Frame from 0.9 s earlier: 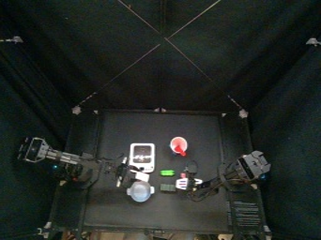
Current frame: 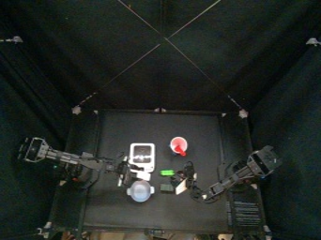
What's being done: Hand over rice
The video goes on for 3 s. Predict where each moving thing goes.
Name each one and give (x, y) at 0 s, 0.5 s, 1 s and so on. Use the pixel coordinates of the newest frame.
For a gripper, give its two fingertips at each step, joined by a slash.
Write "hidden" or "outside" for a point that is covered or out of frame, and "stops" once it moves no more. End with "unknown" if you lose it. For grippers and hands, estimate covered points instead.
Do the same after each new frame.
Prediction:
white rice strip: (143, 176) (144, 180) (145, 184) stops
robot's left gripper: (143, 171)/(141, 181) (144, 175)/(141, 185) (147, 180)/(143, 190) stops
robot's right gripper: (166, 181)/(173, 174) (158, 189)/(163, 178) (152, 194)/(157, 182) (151, 193)/(156, 181) (149, 194)/(154, 181) stops

